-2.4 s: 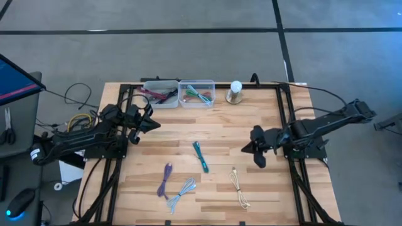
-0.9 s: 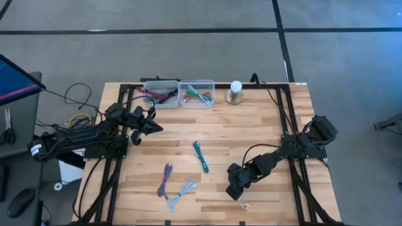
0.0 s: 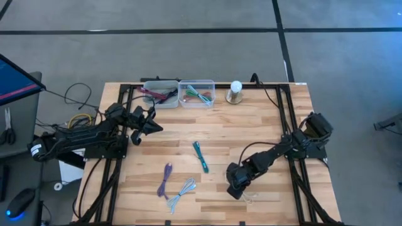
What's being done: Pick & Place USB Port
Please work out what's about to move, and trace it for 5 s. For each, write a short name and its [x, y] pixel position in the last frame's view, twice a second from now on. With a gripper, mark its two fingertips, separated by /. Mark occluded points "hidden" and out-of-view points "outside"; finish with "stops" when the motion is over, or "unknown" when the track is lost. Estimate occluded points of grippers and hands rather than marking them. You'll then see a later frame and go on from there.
cream USB cable: [241, 188] [232, 167] [229, 137] [215, 105] [202, 94] [193, 90] [193, 91] [194, 93] stops
robot's right gripper: [238, 189]/[238, 189] [232, 168]/[232, 168] [223, 136]/[223, 136] [212, 106]/[212, 106] [200, 94]/[200, 94] [193, 88]/[193, 88] [194, 92]/[194, 92] [193, 92]/[194, 91] [189, 89]/[191, 87] [187, 96]/[188, 94] [197, 124]/[196, 123]

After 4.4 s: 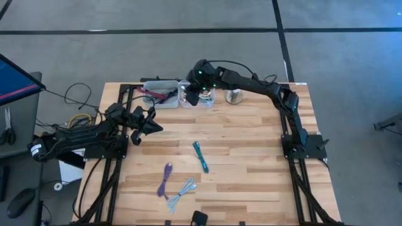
teal USB cable: [200, 157] [200, 157] [200, 157] [200, 157] [200, 157] [200, 156] [198, 152] [192, 140] [189, 130] [193, 125] [192, 121]
robot's left gripper: [163, 129]/[163, 129] [163, 129]/[163, 129] [163, 129]/[163, 129] [164, 129]/[163, 129] [164, 129]/[163, 129] [164, 129]/[163, 129] [164, 129]/[163, 129] [164, 129]/[163, 129] [165, 125]/[165, 125] [167, 119]/[167, 119] [182, 119]/[181, 122]
robot's right gripper: [184, 91]/[185, 89] [194, 118]/[194, 117] [199, 148]/[199, 148] [203, 149]/[203, 146] [202, 159]/[205, 152] [198, 164]/[202, 157] [199, 160]/[201, 157] [199, 153]/[199, 153] [192, 131]/[192, 131] [197, 124]/[197, 124] [192, 125]/[192, 125]

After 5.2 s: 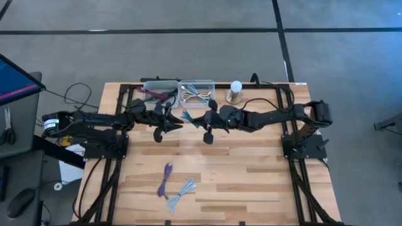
teal USB cable: [190, 119] [189, 120] [185, 123] [183, 124] [182, 124] [179, 120] [169, 106] [158, 89] [159, 88] [159, 90] [162, 96]
robot's left gripper: [184, 122]/[183, 126] [184, 121]/[183, 124] [184, 121]/[183, 124] [184, 123]/[183, 127] [184, 125]/[184, 125] [183, 120]/[183, 120] [169, 101]/[169, 101] [161, 87]/[161, 87] [163, 83]/[163, 83] [162, 88]/[162, 89] [165, 93]/[166, 94]
robot's right gripper: [192, 122]/[192, 122] [190, 122]/[190, 122] [187, 125]/[187, 125] [183, 126]/[183, 126] [183, 126]/[183, 126] [189, 125]/[189, 122] [214, 123]/[214, 120] [228, 134]/[228, 131] [230, 139]/[231, 137] [233, 140]/[234, 138] [233, 140]/[234, 137]

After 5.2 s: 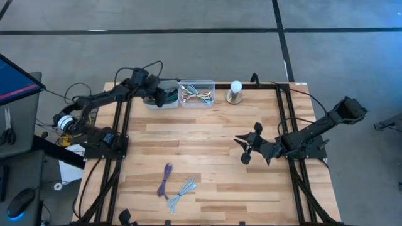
robot's left gripper: [165, 91]/[167, 94] [173, 97]/[174, 100] [178, 126]/[177, 130] [180, 127]/[179, 131] [172, 134]/[172, 135] [175, 141]/[175, 141] [165, 140]/[165, 140] [177, 139]/[177, 139] [177, 165]/[178, 165] [169, 175]/[171, 177] [162, 167]/[167, 171]
robot's right gripper: [233, 140]/[234, 137] [233, 136]/[234, 134] [232, 135]/[233, 133] [232, 132]/[233, 129] [246, 132]/[246, 132] stops

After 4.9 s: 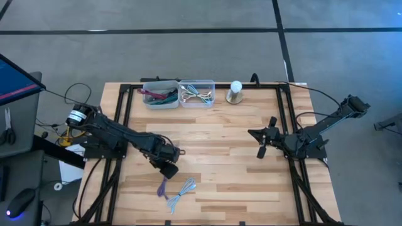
purple USB cable: [165, 181] [163, 180] [162, 180] [163, 178] [173, 162] [183, 132] [186, 107] [189, 98] [192, 89] [195, 91] [197, 91]
robot's left gripper: [162, 169]/[166, 173] [163, 168]/[168, 172] [162, 168]/[166, 171] [165, 168]/[165, 169] [176, 153]/[176, 154] [189, 125]/[189, 126] [191, 95]/[191, 95] [197, 88]/[197, 88] [195, 81]/[195, 81] [196, 87]/[196, 88] [196, 82]/[199, 86]

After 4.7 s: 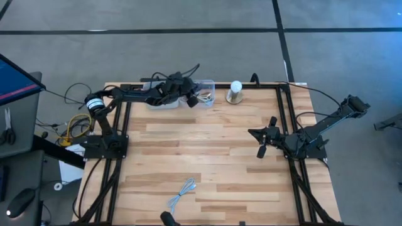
light blue USB cable: [181, 195] [181, 195] [181, 195] [181, 195] [181, 195] [181, 195] [181, 195] [181, 195] [181, 195] [181, 195] [184, 186]
robot's left gripper: [196, 85]/[197, 87] [196, 81]/[200, 87] [200, 86]/[203, 93] [195, 114]/[197, 120] [194, 159]/[195, 166] [186, 183]/[189, 188] [185, 184]/[188, 189] [186, 184]/[189, 189] [187, 184]/[189, 188] [190, 187]/[192, 190] [191, 189]/[191, 189]

